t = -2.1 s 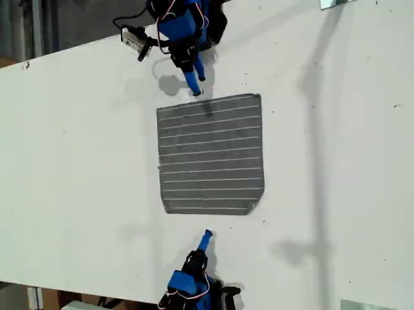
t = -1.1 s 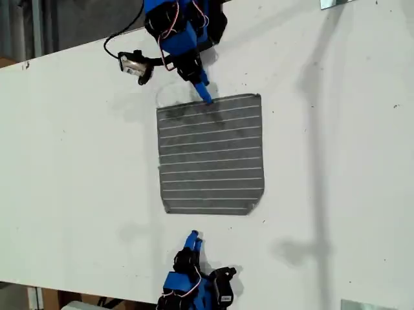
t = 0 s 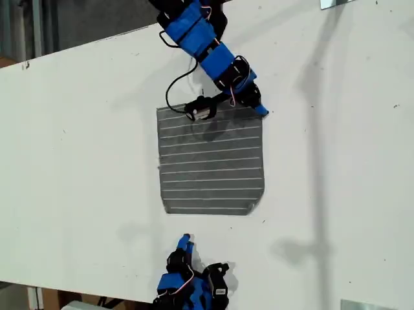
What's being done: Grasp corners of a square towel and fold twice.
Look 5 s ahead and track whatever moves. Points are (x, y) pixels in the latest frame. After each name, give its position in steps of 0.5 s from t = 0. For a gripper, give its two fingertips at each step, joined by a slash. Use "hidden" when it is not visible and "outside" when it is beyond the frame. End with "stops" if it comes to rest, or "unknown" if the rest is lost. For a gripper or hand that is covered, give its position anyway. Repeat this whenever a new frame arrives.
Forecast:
gray striped towel: (211, 156) (211, 155) (211, 155) (211, 155) (211, 155) (211, 155) (211, 155) (211, 155) (215, 157) (219, 159) (211, 160)
robot's left gripper: (192, 242)/(190, 237) (197, 246)/(196, 241) (225, 224)/(227, 215) (246, 209)/(250, 200) (251, 203)/(255, 194) (256, 211)/(260, 202) (262, 208)/(266, 198) (255, 196)/(256, 186) (258, 193)/(258, 192) (264, 207)/(264, 207) (239, 213)/(239, 212)
robot's right gripper: (253, 97)/(244, 80) (253, 102)/(253, 102) (253, 102)/(253, 102) (254, 103)/(254, 103) (255, 103)/(254, 103) (255, 104)/(255, 103) (255, 104)/(255, 104) (255, 104)/(255, 104) (257, 104)/(256, 103) (263, 106)/(263, 106) (242, 113)/(242, 113)

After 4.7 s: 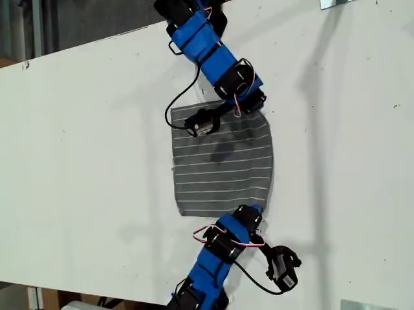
gray striped towel: (221, 160) (202, 161) (190, 160) (184, 159) (185, 158) (189, 157) (192, 155) stops
robot's left gripper: (260, 209)/(260, 208) (210, 216)/(210, 215) (173, 213)/(173, 212) (167, 207)/(167, 206) (162, 206)/(162, 206) (180, 209)/(180, 208) (190, 220)/(190, 220) (192, 211)/(192, 211) (208, 187)/(211, 178) (216, 190)/(219, 181) (216, 190)/(219, 180)
robot's right gripper: (259, 106)/(258, 105) (220, 119)/(220, 119) (176, 118)/(176, 117) (165, 116)/(165, 115) (165, 118)/(165, 118) (179, 115)/(179, 115) (188, 96)/(188, 96) (193, 103)/(193, 102) (194, 103)/(194, 103) (196, 103)/(196, 103) (200, 105)/(200, 104)

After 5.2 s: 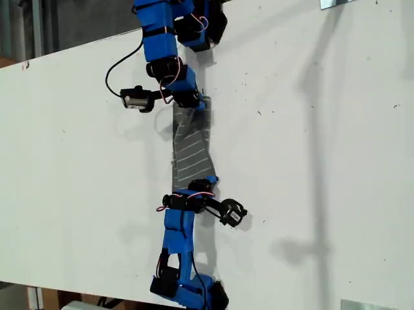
robot's left gripper: (213, 188)/(216, 178) (212, 190)/(215, 180) (211, 189)/(211, 189) (197, 193)/(197, 193) (178, 202)/(178, 202) (186, 204)/(186, 204) (191, 205)/(191, 205) (192, 207)/(195, 200) (181, 213)/(184, 204) (177, 217)/(179, 208) (180, 218)/(183, 209)
robot's right gripper: (201, 108)/(201, 108) (201, 118)/(201, 117) (203, 122)/(203, 121) (204, 123)/(204, 123) (202, 121)/(202, 121) (207, 110)/(207, 109) (210, 110)/(210, 110) (209, 111)/(205, 101) (198, 106)/(191, 87) (189, 104)/(182, 84) (194, 95)/(188, 73)

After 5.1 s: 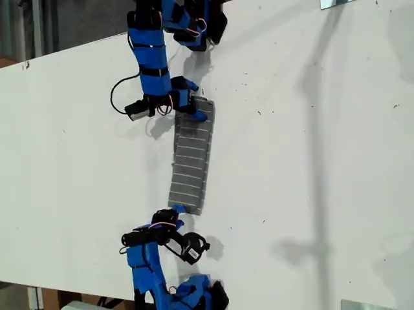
gray striped towel: (191, 155) (191, 142) (193, 125) (195, 125) (196, 124) (198, 121) (202, 114) stops
robot's left gripper: (182, 220)/(184, 212) (183, 232)/(184, 223) (185, 235)/(186, 223) (183, 236)/(184, 225) (183, 236)/(183, 225) (183, 235)/(183, 225) (183, 234)/(184, 226) (178, 200)/(181, 188) (184, 181)/(189, 166) (190, 175)/(194, 166) (196, 174)/(199, 164)
robot's right gripper: (197, 92)/(190, 70) (197, 88)/(197, 87) (198, 74)/(198, 74) (193, 81)/(193, 81) (197, 85)/(197, 80) (204, 74)/(207, 54) (192, 71)/(195, 49) (194, 69)/(196, 48) (200, 71)/(200, 51) (201, 74)/(202, 55) (204, 77)/(204, 57)

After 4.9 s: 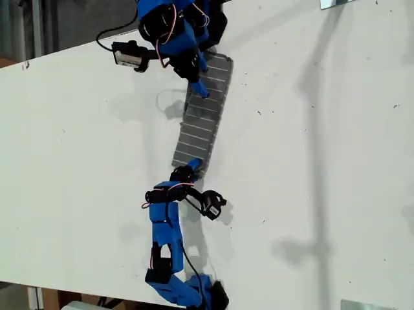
gray striped towel: (202, 114) (201, 122) (200, 130) (198, 143) (197, 152) (201, 152) (205, 151) (206, 152) (206, 152) (207, 153) (210, 162)
robot's left gripper: (195, 173)/(199, 163) (196, 176)/(196, 176) (197, 184)/(197, 184) (188, 199)/(188, 198) (188, 202)/(188, 201) (205, 202)/(205, 202) (217, 202)/(217, 200) (212, 208)/(213, 195) (201, 222)/(201, 209) (199, 225)/(197, 214) (200, 224)/(198, 214)
robot's right gripper: (203, 76)/(203, 56) (208, 82)/(207, 63) (208, 83)/(207, 64) (210, 85)/(209, 67) (209, 88)/(208, 70) (208, 89)/(207, 72) (210, 90)/(208, 72) (199, 84)/(199, 67) (193, 89)/(193, 71) (194, 84)/(193, 66) (203, 97)/(201, 80)

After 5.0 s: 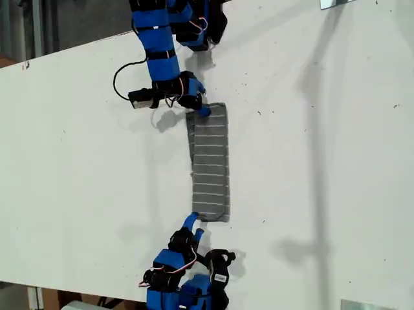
gray striped towel: (210, 162) (211, 165) (211, 167) (211, 167) (211, 166) (212, 158) (215, 146) (212, 132) (210, 125) stops
robot's left gripper: (200, 224)/(198, 214) (201, 225)/(198, 214) (200, 224)/(198, 213) (201, 224)/(199, 213) (202, 224)/(199, 214) (203, 228)/(201, 217) (198, 234)/(196, 223) (189, 237)/(187, 225) (190, 238)/(188, 226) (188, 244)/(185, 235) (181, 241)/(176, 234)
robot's right gripper: (203, 97)/(201, 80) (205, 99)/(204, 83) (204, 94)/(205, 77) (214, 108)/(215, 93) (216, 110)/(218, 95) (217, 113)/(217, 112) (217, 96)/(217, 95) (206, 83)/(207, 82) (201, 75)/(201, 74) (199, 75)/(199, 74) (191, 86)/(191, 85)

